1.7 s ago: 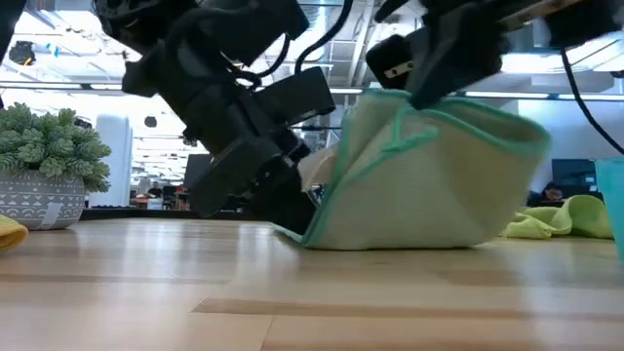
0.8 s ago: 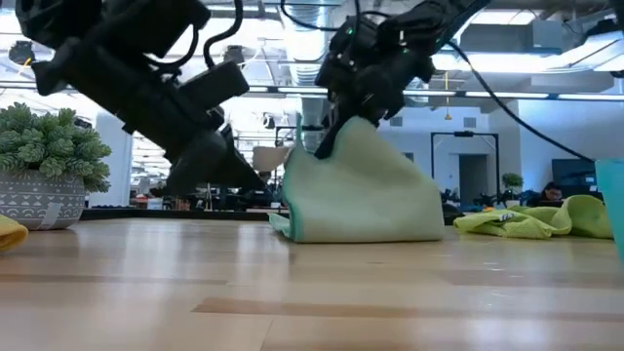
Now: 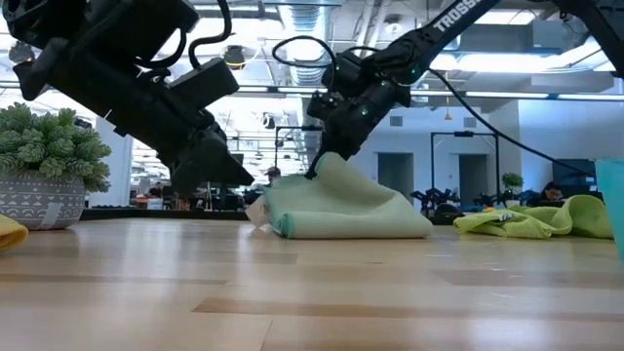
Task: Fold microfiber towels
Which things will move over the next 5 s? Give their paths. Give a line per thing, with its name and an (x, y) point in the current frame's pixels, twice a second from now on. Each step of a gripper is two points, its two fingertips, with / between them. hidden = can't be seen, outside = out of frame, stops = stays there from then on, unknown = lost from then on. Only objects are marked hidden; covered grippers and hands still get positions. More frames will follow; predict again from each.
mint green microfiber towel: (343, 208) (345, 215) (345, 220) (346, 221) (347, 223) (347, 223) (344, 222) (344, 222) (344, 222) (340, 211) (383, 229)
robot's left gripper: (251, 181)/(251, 181) (251, 181)/(251, 181) (251, 181)/(251, 181) (280, 194)/(280, 194) (295, 234)/(295, 234) (294, 234)/(294, 234) (236, 202)/(236, 202) (217, 229)/(217, 229) (221, 230)/(221, 230) (221, 229)/(221, 229) (226, 226)/(226, 226)
robot's right gripper: (308, 177)/(308, 177) (303, 189)/(303, 189) (319, 196)/(320, 195) (338, 171)/(327, 181) (344, 211)/(346, 210) (352, 198)/(353, 197) (327, 186)/(327, 186) (307, 198)/(309, 200) (331, 214)/(329, 215) (334, 189)/(334, 189) (510, 213)/(499, 214)

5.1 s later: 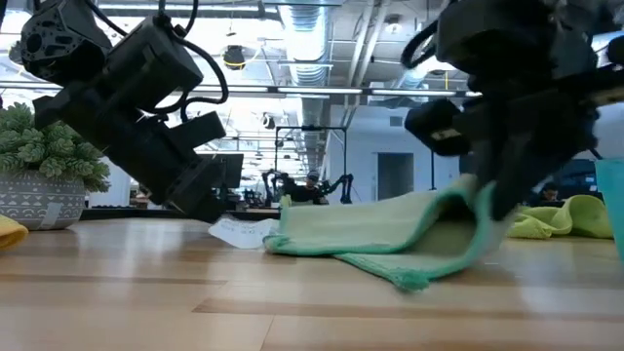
mint green microfiber towel: (394, 234) (417, 242) (394, 237) (293, 225) (291, 225) (293, 225) (299, 225) (305, 225) (307, 225) (307, 225) (312, 223)
robot's left gripper: (227, 225)/(227, 225) (270, 196)/(270, 196) (291, 236)/(291, 236) (287, 183)/(287, 183) (267, 196)/(267, 196) (267, 196)/(267, 196) stops
robot's right gripper: (496, 217)/(487, 216) (572, 74)/(520, 87) (384, 175)/(376, 174) (369, 194)/(362, 192) (346, 221)/(344, 212) (360, 230)/(354, 218) (375, 224)/(374, 222) (382, 221)/(378, 215) (370, 221)/(362, 204) (379, 227)/(372, 216) (378, 226)/(373, 219)

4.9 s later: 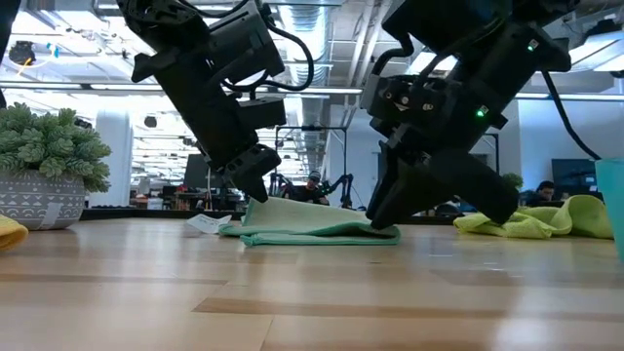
mint green microfiber towel: (307, 225) (329, 214) (357, 206) (398, 210) (383, 212) (302, 220) (221, 228) (205, 229) (217, 226) (232, 221) (229, 228)
robot's left gripper: (263, 199)/(263, 199) (258, 199)/(258, 199) (253, 197)/(253, 197) (284, 196)/(284, 196) (294, 205)/(294, 205) (234, 220)/(234, 220) (244, 197)/(244, 197) (238, 176)/(238, 176) (237, 179)/(237, 179) stops
robot's right gripper: (376, 226)/(370, 216) (392, 218)/(391, 216) (424, 133)/(424, 133) (462, 148)/(462, 148) (462, 152)/(462, 151) (437, 152)/(436, 152) (418, 182)/(416, 179) (293, 220)/(290, 200) (288, 212)/(287, 199) (306, 192)/(305, 190) (316, 232)/(316, 227)

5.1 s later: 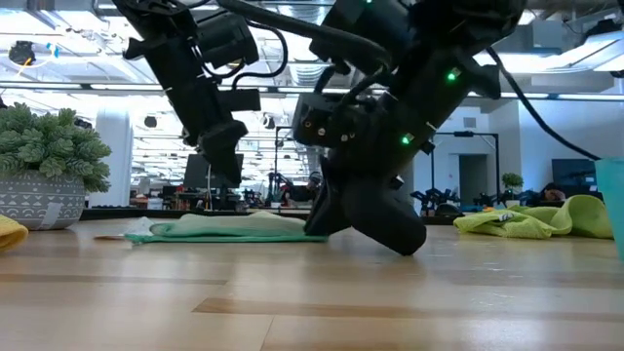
mint green microfiber towel: (228, 229) (234, 234) (235, 234) (235, 234) (236, 234) (238, 234) (239, 235) (244, 235) (251, 235) (258, 235) (265, 234)
robot's left gripper: (236, 182)/(236, 182) (236, 183)/(236, 183) (237, 184)/(237, 184) (232, 190)/(232, 190) (223, 209)/(223, 209) (240, 197)/(240, 197) (228, 224)/(228, 224) (237, 216)/(237, 216) (272, 226)/(272, 226) (291, 214)/(291, 214) (296, 226)/(296, 226)
robot's right gripper: (316, 247)/(314, 238) (341, 218)/(324, 205) (353, 232)/(345, 226) (347, 226)/(345, 225) (330, 231)/(329, 231) (310, 206)/(308, 205) (316, 240)/(313, 240) (324, 210)/(322, 210) (367, 247)/(364, 247) (379, 205)/(376, 205) (371, 255)/(368, 253)

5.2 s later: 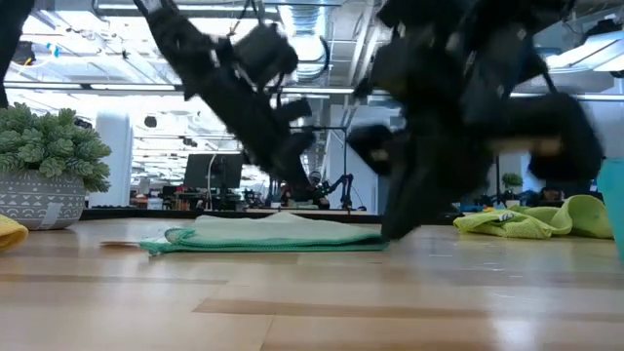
mint green microfiber towel: (267, 234) (267, 234) (272, 235) (274, 235) (274, 235) (274, 235) (291, 232) (311, 229) (350, 225) (400, 220) (425, 191)
robot's left gripper: (306, 192)/(306, 192) (244, 191)/(244, 191) (244, 200)/(244, 200) (246, 199)/(246, 199) (246, 199)/(246, 199) (246, 199)/(246, 199) (246, 199)/(246, 199) (262, 187)/(262, 187) (273, 192)/(273, 192) (310, 232)/(310, 232) (355, 228)/(355, 228)
robot's right gripper: (392, 239)/(389, 238) (327, 188)/(314, 179) (282, 238)/(272, 221) (289, 214)/(275, 202) (297, 236)/(286, 229) (301, 240)/(287, 231) (271, 279)/(262, 269) (302, 245)/(300, 243) (377, 190)/(372, 190) (432, 173)/(428, 173) (418, 117)/(415, 118)

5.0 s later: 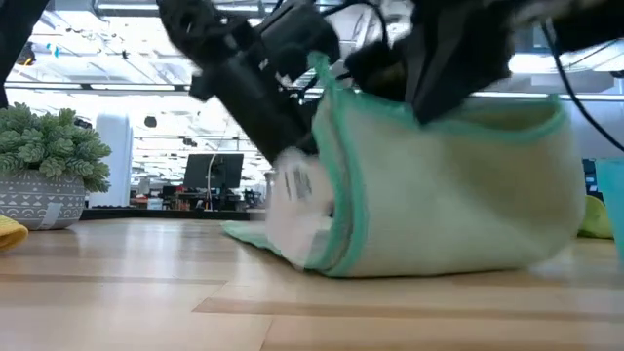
mint green microfiber towel: (425, 191) (404, 206) (345, 201) (329, 212) (325, 214) (321, 216) stops
robot's left gripper: (355, 228)/(355, 228) (252, 175)/(252, 175) (210, 183)/(210, 183) (213, 181)/(213, 181) (182, 145)/(182, 145) (182, 139)/(182, 139) (182, 139)/(182, 139) (183, 139)/(183, 139) (187, 140)/(187, 140) (187, 140)/(187, 140) (205, 125)/(205, 125)
robot's right gripper: (418, 117)/(415, 118) (389, 162)/(387, 162) (306, 150)/(306, 150) (279, 171)/(278, 171) (274, 141)/(273, 141) (268, 179)/(267, 179) (270, 185)/(268, 186) (288, 160)/(280, 165) (292, 196)/(288, 193) (295, 206)/(294, 205) (323, 167)/(322, 167)

